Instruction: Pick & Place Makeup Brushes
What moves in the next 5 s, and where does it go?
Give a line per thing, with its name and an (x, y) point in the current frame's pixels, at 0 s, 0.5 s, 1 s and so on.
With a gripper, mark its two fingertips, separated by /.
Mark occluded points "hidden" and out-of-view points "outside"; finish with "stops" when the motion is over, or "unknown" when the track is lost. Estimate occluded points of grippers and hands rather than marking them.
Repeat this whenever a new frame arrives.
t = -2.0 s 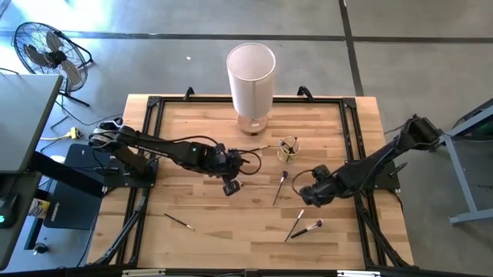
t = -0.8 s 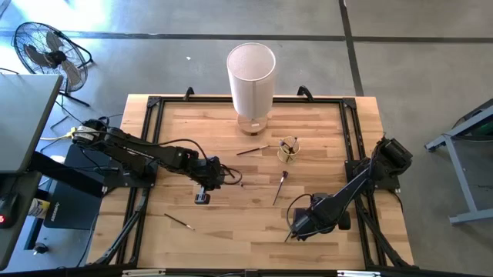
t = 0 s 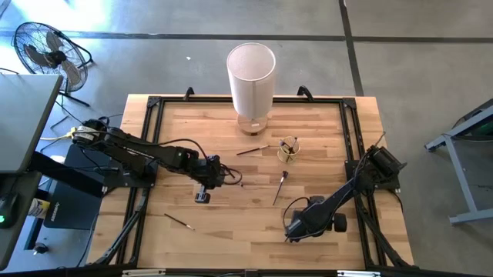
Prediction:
thick black makeup brush with fluffy head: hidden hidden hidden (289, 217) (287, 216) (287, 214) (288, 189) (289, 165) (290, 149) stops
thin black makeup brush with long silver ferrule: (294, 225) hidden hidden (284, 219) (283, 219) hidden hidden hidden (273, 212) stops
robot's left gripper: (221, 186)/(221, 186) (221, 186)/(221, 186) (221, 186)/(221, 186) (222, 186)/(222, 186) (220, 186)/(220, 187) (221, 186)/(221, 186) (225, 184)/(225, 184) (235, 171)/(235, 171) (241, 162)/(241, 162) (241, 159)/(241, 160) (240, 167)/(239, 175)
robot's right gripper: (318, 226)/(323, 227) (303, 210)/(303, 210) (298, 201)/(299, 201) (294, 203)/(301, 203) (286, 200)/(293, 200) (287, 196)/(288, 196) (286, 187)/(287, 186) (293, 156)/(293, 156) (293, 127)/(293, 127) (288, 134)/(290, 130) (298, 149)/(301, 146)

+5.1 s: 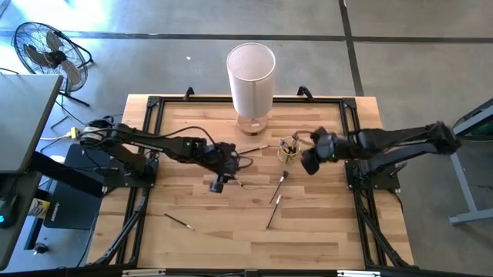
small makeup brush with silver tip: (232, 175) hidden hidden hidden hidden (239, 163) (271, 143) (284, 141) stops
robot's left gripper: (240, 171)/(237, 179) (241, 179)/(237, 185) (245, 182)/(241, 188) (245, 183)/(241, 189) (243, 186)/(241, 188) (252, 168)/(252, 168) (281, 130)/(281, 130) (295, 132)/(295, 132) (295, 133)/(295, 133) (295, 134)/(296, 136) (289, 132)/(291, 136)
robot's right gripper: (302, 155)/(303, 154) (307, 189)/(307, 189) (304, 194)/(304, 194) (304, 194)/(304, 194) (304, 194)/(304, 194) (301, 184)/(301, 184) (296, 153)/(297, 150) (290, 148)/(290, 142) (284, 143)/(284, 142) (283, 145)/(283, 144) (289, 136)/(289, 135)

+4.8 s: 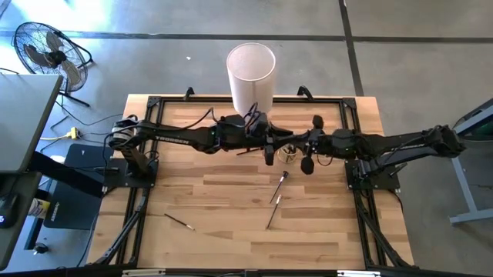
robot's left gripper: (293, 133)/(295, 137) (284, 136)/(285, 140) (259, 149)/(261, 153) (224, 160)/(226, 163) (214, 162)/(214, 163) (199, 167)/(199, 168) (199, 170)/(199, 170) (199, 170)/(199, 170) (200, 168)/(200, 168) stops
robot's right gripper: (287, 139)/(287, 138) (285, 137)/(285, 136) (286, 141)/(289, 136) (291, 141)/(292, 138) (279, 163)/(279, 163) (284, 185)/(284, 185) (286, 173)/(291, 174) (282, 174)/(286, 174) (281, 177)/(281, 177) (282, 168)/(282, 168) (287, 135)/(287, 135)

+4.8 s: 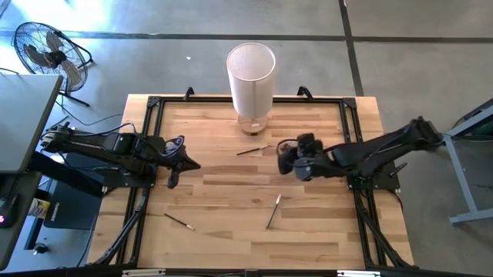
thin black makeup brush with fine tip: (180, 222) (180, 222) (180, 222) (180, 222) (180, 222) hidden hidden hidden hidden hidden (281, 199)
robot's left gripper: (200, 167)/(200, 167) (203, 162)/(203, 162) (204, 160)/(204, 160) (209, 162)/(209, 170) (207, 199)/(205, 205) (196, 223)/(195, 229) (196, 229)/(194, 234) (194, 230)/(193, 232) (225, 216)/(225, 216) (270, 180)/(270, 180) (282, 172)/(282, 172)
robot's right gripper: (284, 148)/(284, 148) (290, 132)/(290, 132) (290, 153)/(291, 153) (291, 159)/(295, 156) (303, 180)/(304, 178) (307, 185)/(308, 184) (307, 183)/(307, 182) (307, 182)/(307, 182) (305, 180)/(305, 179) (284, 180)/(285, 177) (280, 176)/(280, 167)

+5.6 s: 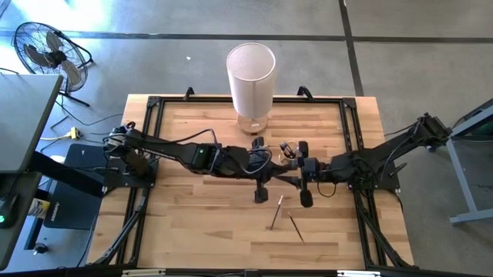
thin black makeup brush with fine tip: (296, 228) (308, 230) (312, 225) (317, 222) (320, 219) (324, 217) (326, 214) stops
robot's left gripper: (287, 170)/(287, 170) (281, 171)/(281, 171) (253, 178)/(253, 178) (221, 175)/(221, 175) (204, 167)/(204, 167) (195, 165)/(195, 165) stops
robot's right gripper: (276, 177)/(276, 171) (291, 172)/(291, 171) (299, 184)/(299, 184) (297, 185)/(297, 185) (295, 182)/(295, 182) (309, 188)/(309, 188) (315, 194)/(317, 191) (318, 200)/(323, 195) (310, 199)/(315, 194) (311, 201)/(316, 195) (313, 206)/(318, 201)

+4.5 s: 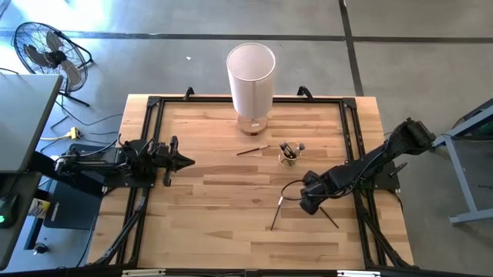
thin black makeup brush with fine tip: (327, 214) (327, 215) (327, 213) (305, 193) hidden (290, 146) (288, 148) stops
robot's right gripper: (311, 201)/(316, 195) (313, 206)/(318, 201) (313, 202)/(313, 201) (300, 182)/(300, 182) (293, 131)/(293, 131) (288, 139)/(288, 138) (294, 139)/(296, 136) (288, 177)/(288, 177) (287, 196)/(290, 196) (280, 195)/(286, 196) (281, 197)/(284, 197)

